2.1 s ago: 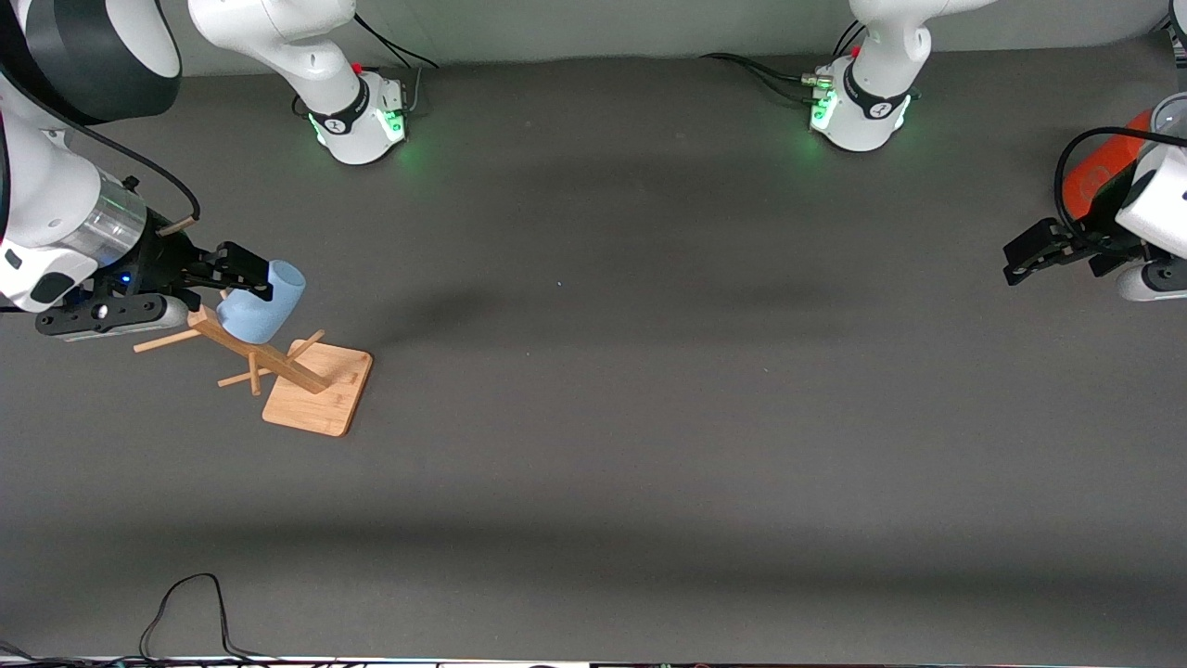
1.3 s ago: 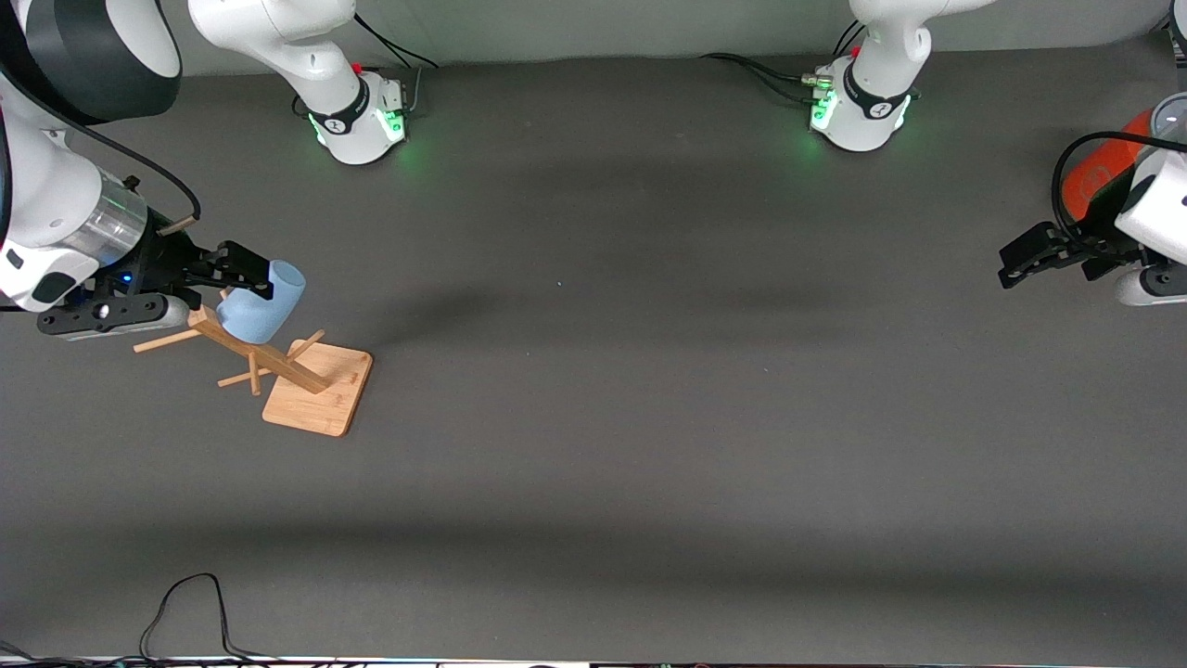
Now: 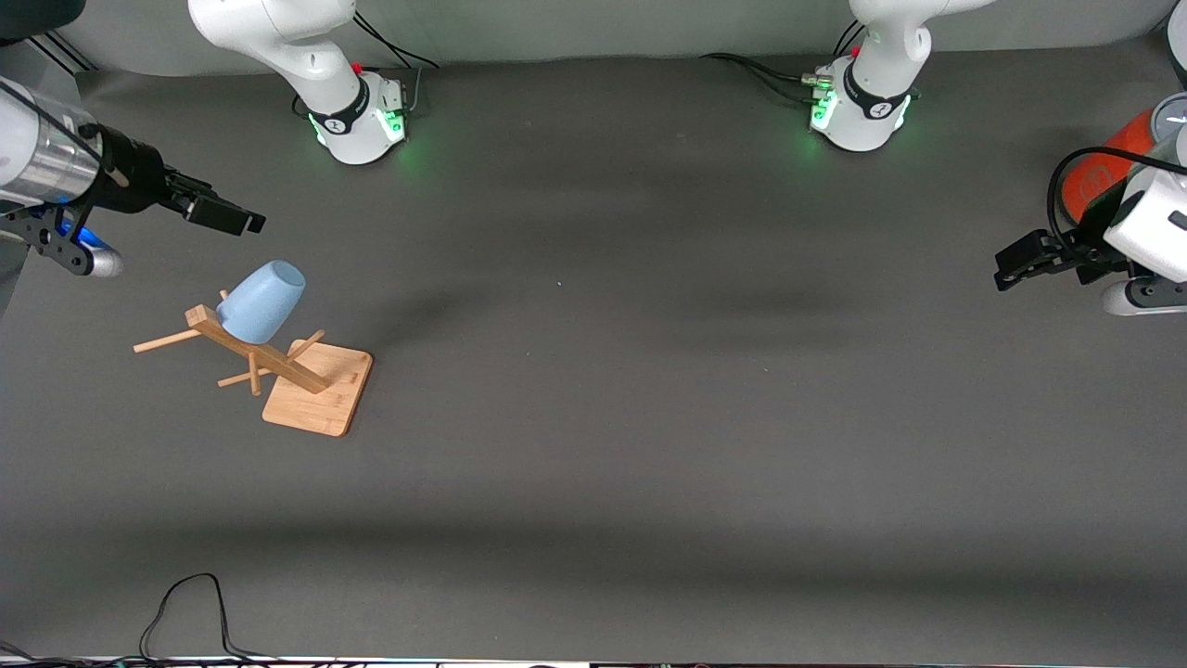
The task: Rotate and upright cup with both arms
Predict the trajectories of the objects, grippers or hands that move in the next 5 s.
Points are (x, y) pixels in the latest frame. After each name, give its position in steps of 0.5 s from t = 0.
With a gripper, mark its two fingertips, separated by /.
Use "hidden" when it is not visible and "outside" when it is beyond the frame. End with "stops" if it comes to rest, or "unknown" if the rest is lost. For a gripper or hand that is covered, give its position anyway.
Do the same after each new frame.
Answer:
light blue cup: (261, 301) (261, 301) (261, 301) (261, 301) (261, 301) (263, 298) (284, 292) (325, 287) (366, 281) (449, 300) (565, 352)
robot's left gripper: (1001, 284)/(1077, 278) (1001, 283)/(1078, 279) (1002, 283)/(1079, 279) (999, 282)/(1076, 279) (998, 282)/(1076, 279) (998, 281)/(1075, 278) (993, 279)/(1071, 277) (995, 278)/(1073, 275) (1014, 280)/(1091, 275) (1040, 283)/(1116, 275) (1037, 283)/(1113, 275)
robot's right gripper: (211, 194)/(260, 224) (228, 216)/(271, 257) (255, 249)/(294, 293) (264, 269)/(300, 314) (266, 273)/(299, 317) (272, 276)/(299, 311) (273, 259)/(300, 293) (288, 248)/(313, 284) (341, 237)/(366, 274) (463, 269)/(491, 305) (564, 335)/(600, 360)

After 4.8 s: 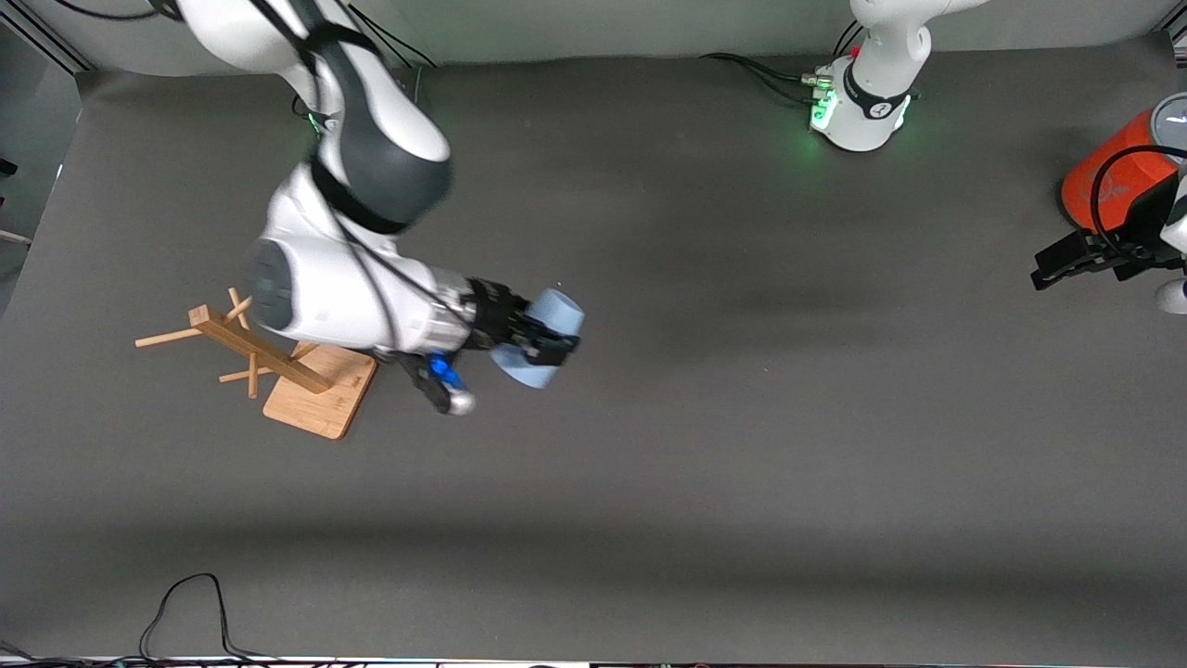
light blue cup: (540, 338) (614, 380) (658, 370) (680, 360) (672, 368) (652, 376) (651, 377) (652, 376) (657, 371) (662, 366) (674, 365)
robot's left gripper: (1038, 283)/(1114, 275) (1034, 286)/(1108, 278) (1032, 288)/(1105, 280) (1025, 289)/(1099, 281) (1001, 305)/(1068, 299) (938, 359)/(987, 355) (785, 396)/(831, 403) (653, 415)/(694, 428) (625, 395)/(662, 410) (637, 385)/(661, 395) (644, 379)/(667, 387)
robot's right gripper: (539, 311)/(571, 341) (599, 368)/(642, 374) (632, 373)/(668, 352) (648, 363)/(675, 340) (641, 374)/(675, 346) (571, 335)/(622, 307) (401, 287)/(469, 262) (237, 280)/(311, 263) (140, 271)/(214, 262) (190, 265)/(256, 250) (203, 262)/(266, 246)

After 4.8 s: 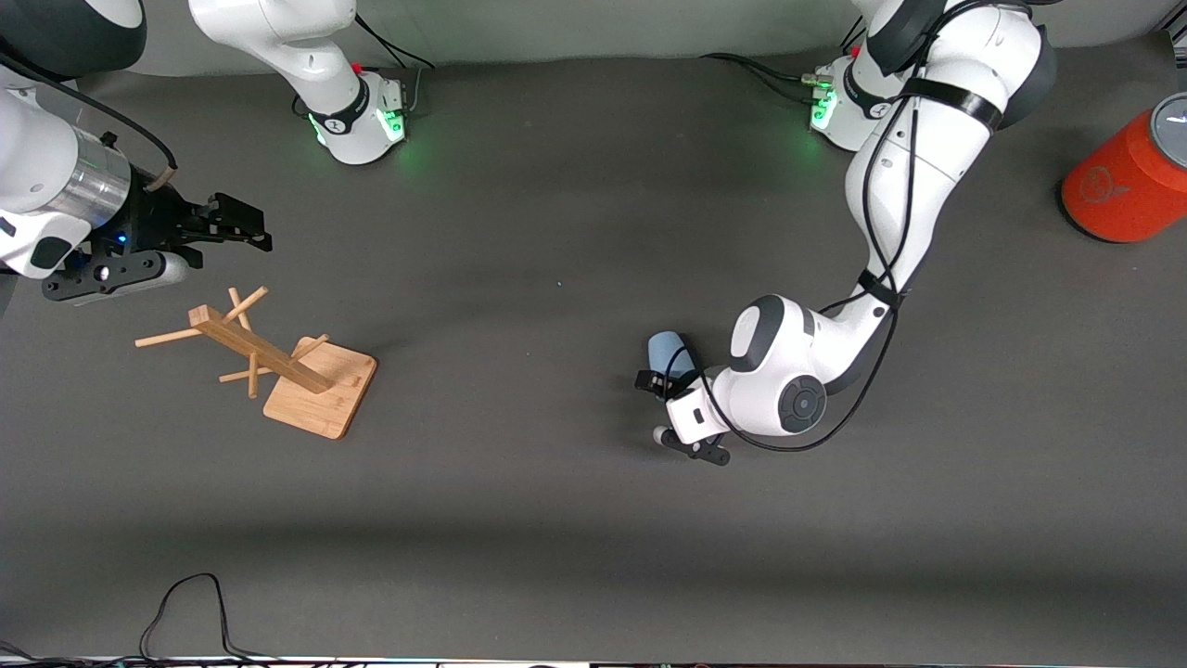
light blue cup: (671, 364) (678, 367) (679, 370) hidden hidden hidden hidden hidden hidden hidden (653, 323)
robot's left gripper: (637, 383)/(671, 396) (658, 379)/(665, 380) (664, 388)/(669, 388) (651, 384)/(655, 383) (648, 381)/(651, 378) (655, 360)/(658, 356) (655, 348)/(657, 344) (660, 347)/(662, 343) (660, 360)/(674, 332) (648, 352)/(677, 308) (731, 344)/(783, 307)
robot's right gripper: (203, 261)/(267, 245) (197, 268)/(262, 253) (192, 274)/(257, 261) (167, 275)/(233, 264) (159, 273)/(226, 262) (160, 277)/(227, 266) (162, 282)/(229, 271) (163, 282)/(229, 271) (157, 284)/(222, 274) (144, 283)/(211, 274) (144, 283)/(211, 273)

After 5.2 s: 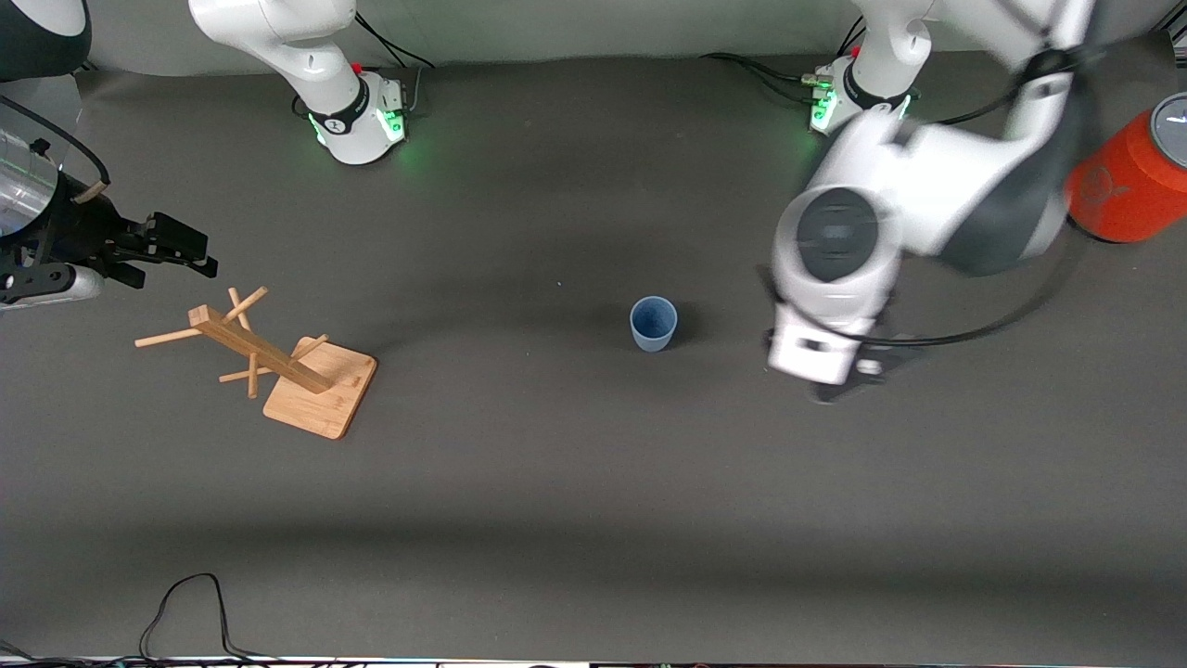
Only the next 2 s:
robot's left gripper: (790, 348)/(852, 316) (984, 328)/(1068, 314) (1082, 288)/(1170, 279) (1112, 258)/outside (1084, 249)/(1173, 246)

